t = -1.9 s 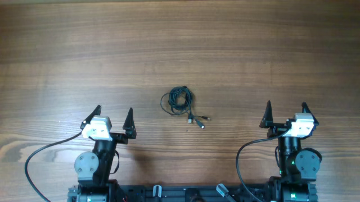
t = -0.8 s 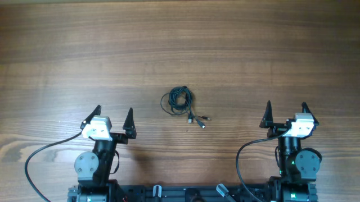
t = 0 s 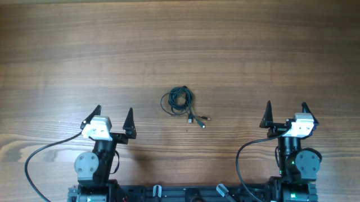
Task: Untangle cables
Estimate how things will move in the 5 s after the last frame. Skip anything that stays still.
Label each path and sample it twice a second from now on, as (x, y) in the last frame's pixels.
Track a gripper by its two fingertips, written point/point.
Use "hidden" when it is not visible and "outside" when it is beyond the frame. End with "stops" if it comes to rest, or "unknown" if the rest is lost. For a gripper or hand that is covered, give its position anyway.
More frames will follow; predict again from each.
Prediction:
black cable bundle: (182, 102) (182, 102) (182, 102) (182, 102) (182, 102) (182, 102) (182, 102) (184, 103) (178, 105) (164, 104) (161, 103)
robot's left gripper: (100, 106)/(130, 109) (100, 106)/(130, 109) (99, 106)/(129, 108) (94, 103)/(124, 104) (90, 81)/(121, 81) (141, 63)/(168, 67) (161, 80)/(180, 84) (170, 93)/(181, 95) (173, 98)/(173, 98) (140, 108)/(162, 94) (136, 104)/(148, 96)

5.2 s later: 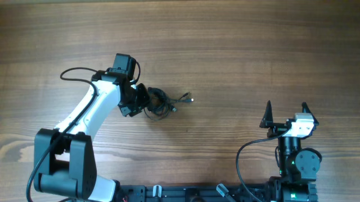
black cable bundle: (161, 103) (156, 100) (156, 102) (158, 105) (157, 106) (157, 104) (155, 77) (163, 82) (171, 86) (182, 102) (191, 113)
robot's left gripper: (142, 110)/(150, 105) (148, 109)/(148, 109) (156, 83)/(156, 83) (155, 98)/(183, 99) (131, 95)/(151, 89) (145, 103)/(147, 102) (141, 68)/(141, 68) (131, 65)/(131, 65) (146, 79)/(146, 79) (167, 94)/(167, 94) (180, 103)/(180, 103)
robot's right gripper: (269, 102)/(302, 103) (269, 102)/(302, 103) (269, 102)/(302, 103) (269, 102)/(302, 103) (269, 102)/(302, 103) (269, 102)/(302, 103) (269, 102)/(302, 103) (269, 102)/(302, 103) (256, 105)/(261, 106) (241, 110)/(257, 108) (228, 107)/(230, 97)

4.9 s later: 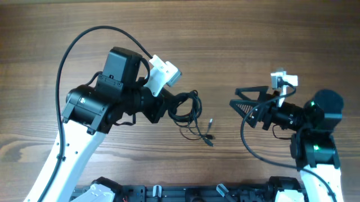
black cable bundle: (188, 112) (199, 117) (209, 114) (213, 100) (211, 99) (174, 80) (182, 85) (190, 90) (184, 87) (163, 82) (158, 81)
robot's left gripper: (177, 101)/(177, 101) (188, 103)/(188, 103) (190, 95)/(201, 105) (188, 97)/(208, 89) (203, 101)/(207, 99) (169, 78)/(169, 78) (186, 80)/(186, 80) (193, 84)/(193, 84) (190, 81)/(190, 81) (167, 71)/(168, 71) (167, 73)/(167, 73)
robot's right gripper: (231, 103)/(235, 92) (212, 113)/(214, 103) (206, 103)/(207, 102) (213, 88)/(213, 88) (211, 86)/(211, 87) (207, 90)/(220, 88) (204, 92)/(211, 82) (201, 92)/(204, 81) (190, 95)/(192, 84) (196, 85)/(201, 74) (178, 82)/(185, 70)

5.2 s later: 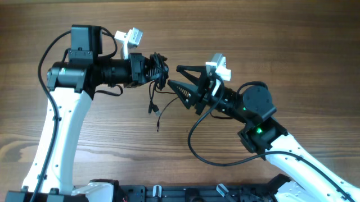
black cable bundle: (159, 80) (162, 80) (159, 74) (168, 82) (166, 82) (172, 85) (181, 87) (190, 84) (187, 78) stops
robot's left gripper: (166, 71)/(166, 71) (176, 74)/(176, 74) (164, 70)/(164, 70) (175, 78)/(175, 78) (171, 76)/(171, 76) (179, 83)/(179, 83) (187, 88)/(188, 88) (183, 83)/(183, 83) (181, 76)/(181, 75) stops
robot's right gripper: (170, 81)/(178, 68) (174, 71)/(184, 61) (174, 74)/(185, 65) (174, 75)/(185, 66) (172, 81)/(181, 71) (174, 77)/(185, 67) (194, 68)/(207, 65) (210, 71)/(226, 73) (202, 76)/(224, 80) (206, 68)/(215, 79) (199, 76)/(208, 86)

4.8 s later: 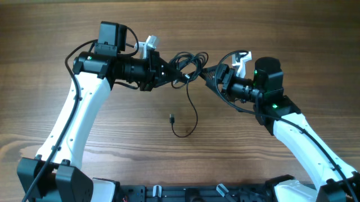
black cable bundle: (188, 78) (187, 77) (188, 79) (194, 81) (200, 82) (201, 79) (200, 74) (203, 72) (206, 71) (197, 69) (184, 49)
robot's left gripper: (181, 75)/(181, 75) (180, 75)/(180, 75) (183, 77)/(183, 77) (189, 80)/(189, 80) (192, 79)/(192, 78) (192, 66)/(192, 65) (187, 61)/(187, 61) (196, 62)/(197, 62) (199, 64)/(199, 64) (198, 52)/(198, 52) (175, 38)/(175, 37)
robot's right gripper: (199, 72)/(207, 83) (205, 74)/(212, 80) (205, 69)/(213, 74) (204, 69)/(213, 75) (206, 84)/(208, 85) (209, 81)/(219, 86) (227, 65)/(236, 81) (207, 66)/(216, 78) (208, 60)/(212, 77) (197, 71)/(203, 84) (227, 77)/(237, 90)

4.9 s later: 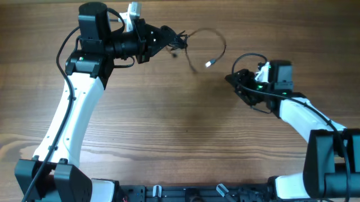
black cable bundle: (187, 44) (172, 66) (168, 77) (164, 89) (158, 96) (161, 95) (166, 95) (162, 103) (170, 103) (180, 77) (196, 95)
robot's left gripper: (174, 37)/(174, 37) (161, 53)/(161, 52) (173, 70)/(173, 69) (175, 71)/(175, 71) (151, 86)/(151, 85) (149, 79)/(149, 79) (160, 81)/(160, 81) (140, 93)/(140, 92) (145, 91)/(146, 91) (166, 61)/(166, 61) (195, 88)/(196, 88)
robot's right gripper: (226, 78)/(235, 90) (215, 91)/(223, 91) (174, 93)/(185, 86) (178, 89)/(179, 89) (208, 81)/(208, 81) (206, 87)/(221, 85) (170, 103)/(175, 100) (184, 83)/(184, 83) (220, 103)/(220, 103) (213, 95)/(232, 105) (205, 98)/(215, 86)

